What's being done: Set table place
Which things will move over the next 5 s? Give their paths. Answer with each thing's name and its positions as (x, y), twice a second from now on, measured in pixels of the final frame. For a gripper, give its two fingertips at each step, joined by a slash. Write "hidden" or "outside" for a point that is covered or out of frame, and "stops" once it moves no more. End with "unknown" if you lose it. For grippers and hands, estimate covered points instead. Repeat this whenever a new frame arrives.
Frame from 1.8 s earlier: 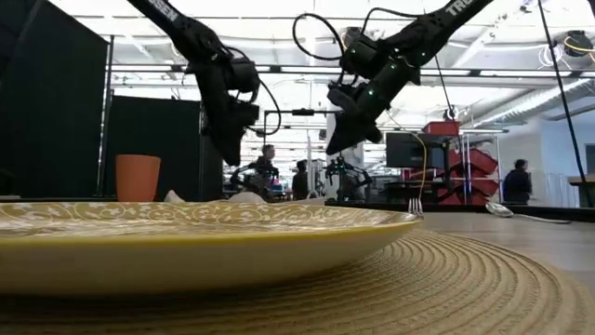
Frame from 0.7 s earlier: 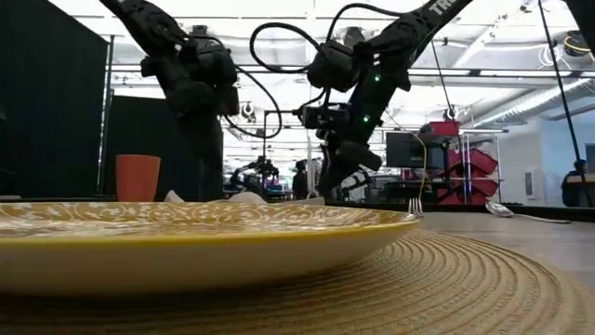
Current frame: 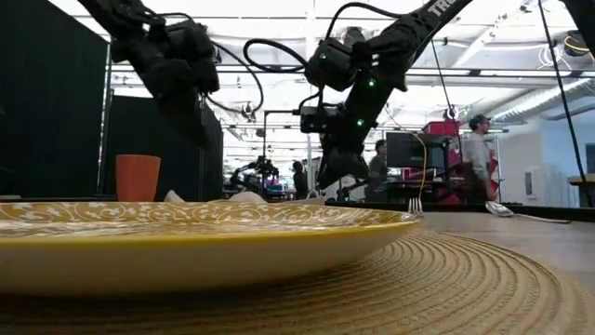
left gripper: (202, 148)/(207, 146) (221, 125)/(226, 122) (229, 134)/(234, 130) (232, 142)/(236, 139) (244, 145)/(248, 142) (243, 146)/(248, 143) (242, 148)/(246, 144) (241, 148)/(246, 145) stops
right gripper: (316, 187)/(322, 189) (312, 187)/(317, 185) (301, 178)/(307, 178) (300, 181)/(304, 177) (323, 198)/(314, 183) (323, 203)/(316, 192) (322, 205)/(319, 198) (321, 202)/(319, 196) (320, 191)/(318, 186) (315, 188)/(311, 182) (308, 192)/(300, 181)

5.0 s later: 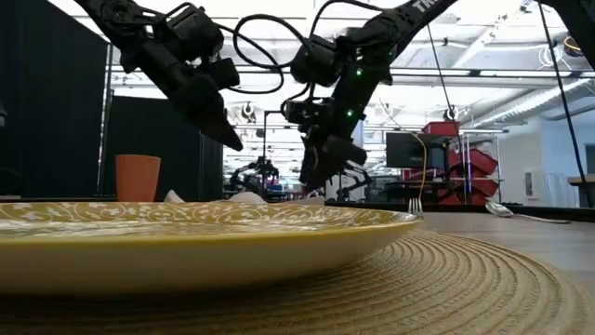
pale pink cloth napkin: (246, 200) (246, 200) (246, 200) (259, 193) (258, 197) stops
left gripper: (238, 152)/(243, 148) (238, 152)/(242, 148) (237, 152)/(242, 149) (237, 152)/(242, 149) (236, 154)/(240, 150) (235, 154)/(239, 151) (225, 160)/(230, 158) (210, 169)/(216, 167) (194, 182)/(200, 181) (190, 196)/(196, 195) (190, 197)/(196, 195)
right gripper: (308, 192)/(300, 181) (311, 198)/(306, 189) (314, 204)/(311, 198) (302, 180)/(303, 177) (315, 198)/(317, 195) (330, 205)/(332, 202) (313, 194)/(313, 191) (275, 174)/(274, 172) (260, 190)/(257, 186) (258, 206)/(255, 201) (261, 207)/(258, 204)

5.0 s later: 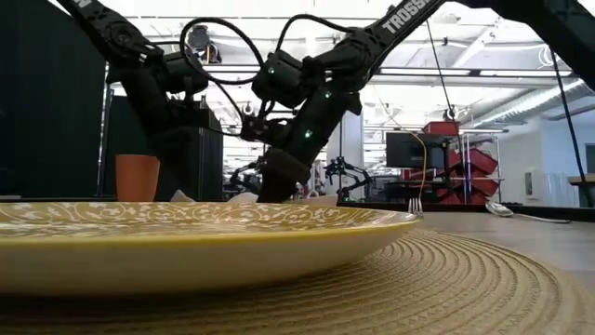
pale pink cloth napkin: (258, 200) (258, 200) (258, 200) (258, 200) (258, 200) (260, 196) (263, 185) (257, 181) (246, 181) (235, 181) (236, 178)
left gripper: (190, 197)/(196, 195) (191, 198)/(197, 196) (190, 194)/(201, 193) (180, 199)/(197, 197) (171, 204)/(193, 202) (179, 194)/(196, 192) (202, 165)/(211, 163) (209, 150)/(215, 148) (207, 145)/(212, 143) (204, 140)/(210, 138) (214, 129)/(219, 126)
right gripper: (261, 207)/(258, 204) (271, 207)/(267, 203) (287, 207)/(284, 204) (284, 207)/(281, 203) (281, 207)/(278, 203) (285, 195)/(282, 191) (293, 165)/(291, 162) (300, 150)/(296, 146) (306, 144)/(300, 140) (311, 138)/(304, 133) (285, 133)/(280, 129)

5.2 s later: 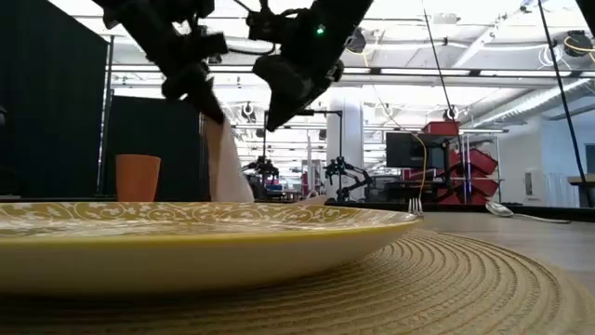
pale pink cloth napkin: (238, 177) (257, 164) (244, 150) (243, 138) (246, 127) (244, 125) (216, 150) (187, 178) (182, 188) (184, 189) (191, 189)
left gripper: (219, 124)/(224, 121) (244, 90)/(249, 87) (244, 76)/(250, 72) (246, 59)/(252, 54) (248, 42)/(254, 36) (246, 38)/(252, 33) (204, 82)/(209, 79) (155, 132)/(161, 130) (128, 160)/(134, 158) (129, 161)/(135, 160) (133, 163)/(139, 161)
right gripper: (271, 131)/(267, 128) (275, 98)/(270, 92) (274, 91)/(268, 84) (289, 122)/(281, 116) (308, 162)/(298, 157) (314, 179)/(303, 174) (304, 181)/(293, 177) (291, 182)/(281, 179) (266, 181)/(261, 177) (249, 190)/(243, 187) (269, 198)/(262, 195)

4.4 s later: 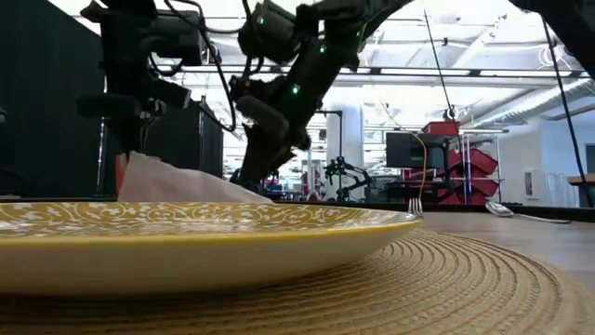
pale pink cloth napkin: (182, 189) (189, 189) (196, 190) stops
round woven placemat: (297, 288) (297, 288) (297, 288) (297, 288) (297, 288) (297, 288) (297, 288) (297, 288) (297, 288) (294, 287) (282, 284)
left gripper: (128, 161)/(134, 159) (132, 163)/(138, 161) (136, 164)/(142, 163) (141, 165)/(147, 163) (145, 165)/(151, 164) stops
right gripper: (245, 189)/(239, 185) (265, 197)/(258, 193) (285, 204)/(278, 201) (302, 195)/(295, 192) (283, 162)/(277, 157) (239, 168)/(233, 163) (224, 196)/(218, 192) (216, 188)/(208, 184) (213, 191)/(202, 187) (214, 211)/(204, 207) (213, 203)/(207, 200)

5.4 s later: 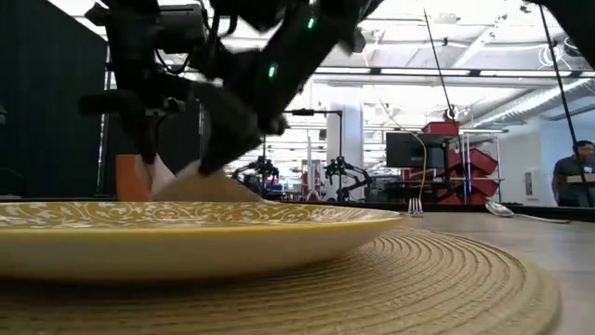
pale pink cloth napkin: (199, 187) (232, 180) (281, 153) (299, 115) (291, 135) (282, 154) (282, 167) (287, 177) (293, 186) (292, 190) (288, 194)
left gripper: (147, 165)/(153, 164) (166, 159)/(173, 158) (205, 136)/(212, 133) (245, 64)/(251, 61) (228, 92)/(234, 89) (210, 120)/(216, 117) (208, 141)/(214, 138) (216, 157)/(222, 154) (225, 174)/(231, 171) stops
right gripper: (205, 175)/(200, 172) (262, 154)/(257, 152) (303, 86)/(297, 83) (333, 54)/(328, 51) (335, 79)/(330, 76) (337, 104)/(332, 101) (343, 128)/(338, 125) (352, 152)/(347, 150) (361, 176)/(356, 174) (358, 180)/(354, 178) (354, 179)/(353, 176)

